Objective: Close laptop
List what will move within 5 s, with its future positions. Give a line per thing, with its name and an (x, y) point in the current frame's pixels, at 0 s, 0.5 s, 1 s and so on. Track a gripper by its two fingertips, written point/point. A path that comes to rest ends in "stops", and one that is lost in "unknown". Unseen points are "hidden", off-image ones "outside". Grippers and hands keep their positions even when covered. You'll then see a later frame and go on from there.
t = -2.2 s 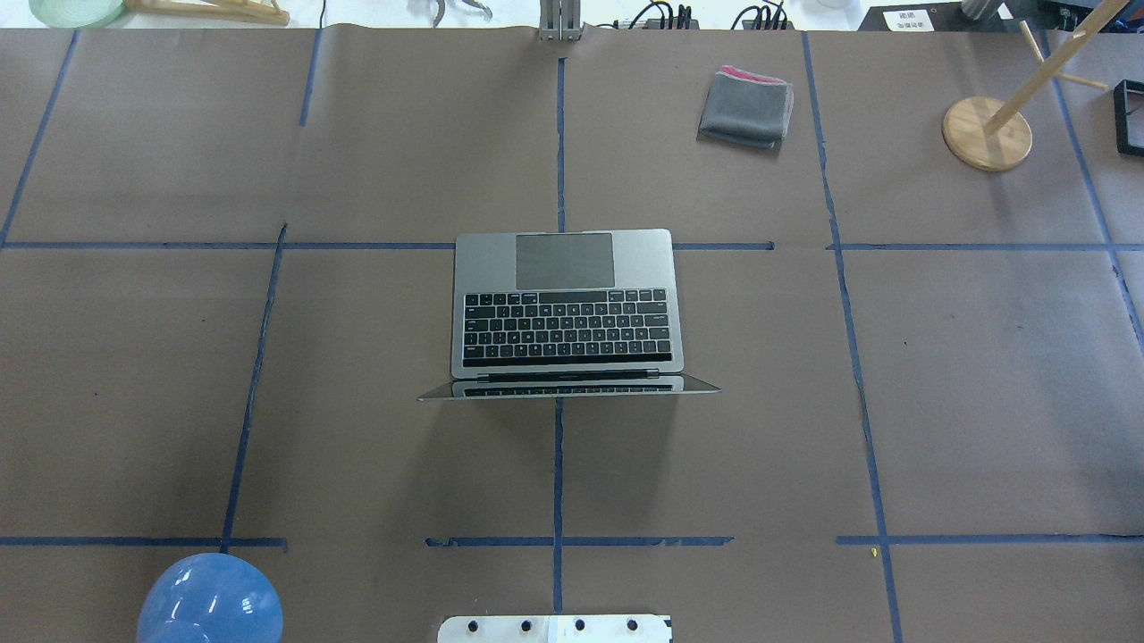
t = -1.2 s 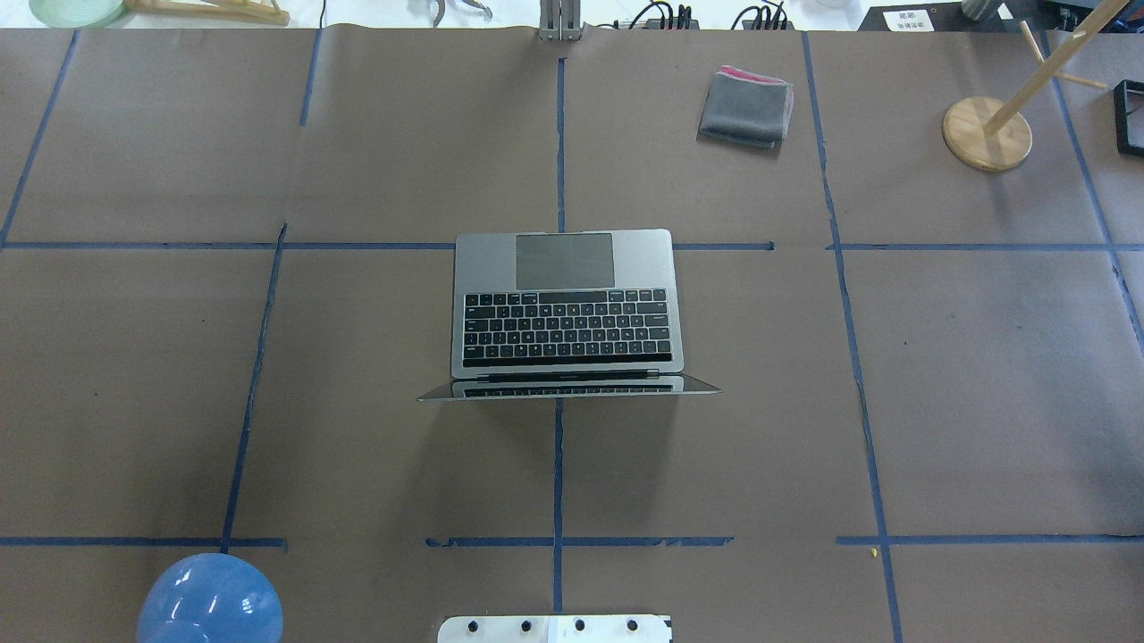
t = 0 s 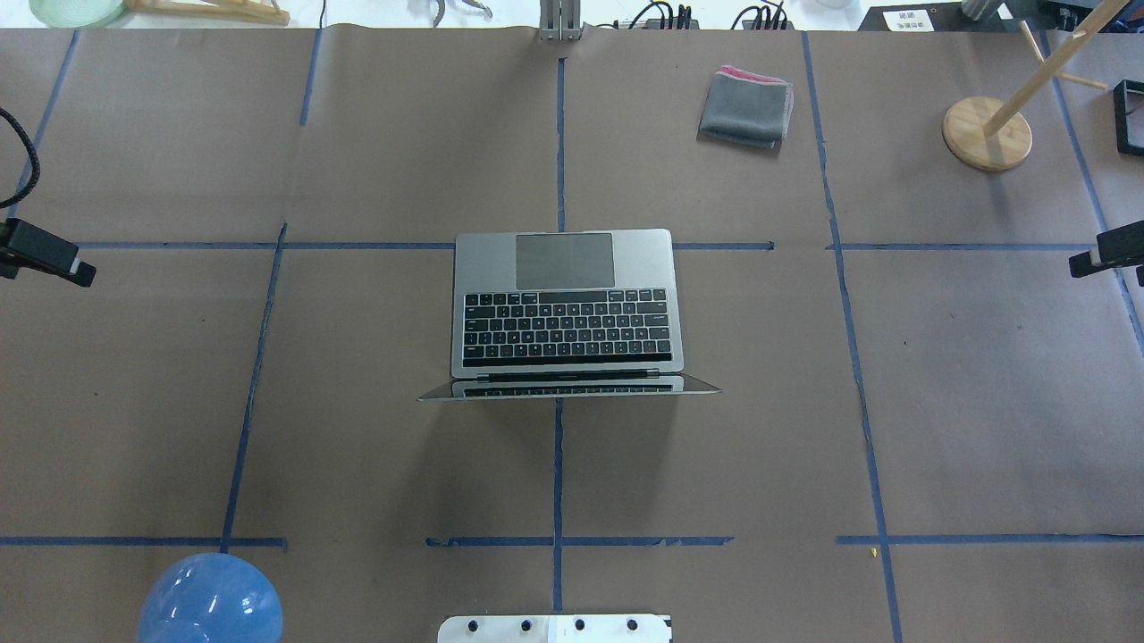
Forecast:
glossy blue dome: (211, 604) (211, 604) (211, 604) (215, 604) (227, 605) (239, 607) stops
robot's left gripper: (20, 270)/(89, 278) (145, 335)/(211, 334) (275, 388)/(316, 383) (347, 440)/(348, 440) (396, 476)/(396, 476) (427, 462)/(428, 462) (429, 452)/(429, 452) (429, 443)/(429, 443) (432, 422)/(433, 422) (433, 383)/(433, 383) (438, 344)/(438, 344)
robot's right gripper: (1075, 270)/(1137, 278) (1010, 304)/(1063, 318) (937, 366)/(961, 371) (849, 448)/(854, 449) (779, 500)/(779, 500) (731, 481)/(731, 481) (699, 471)/(699, 471) (708, 439)/(708, 439) (688, 413)/(688, 413) (685, 374)/(685, 374) (684, 327)/(684, 327)

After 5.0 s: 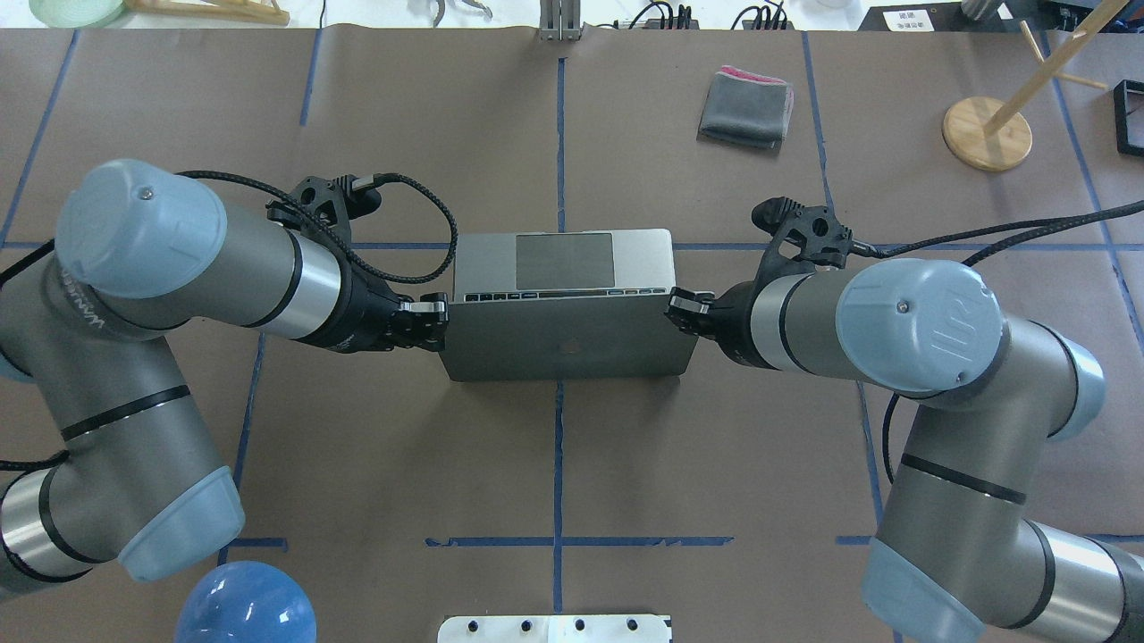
robot's left gripper: (438, 343)/(439, 343) (449, 314)/(449, 314) (454, 296)/(455, 296) (461, 269)/(462, 269) (464, 256)/(464, 256) (462, 241)/(463, 240) (370, 218)/(423, 213) (170, 185)/(240, 198) outside outside outside
robot's right gripper: (685, 325)/(685, 325) (679, 289)/(679, 289) (669, 275)/(669, 275) (665, 262)/(665, 262) (658, 261)/(658, 261) (654, 243)/(655, 244) (717, 200)/(758, 209) (889, 182)/(958, 179) (1091, 212)/outside outside outside

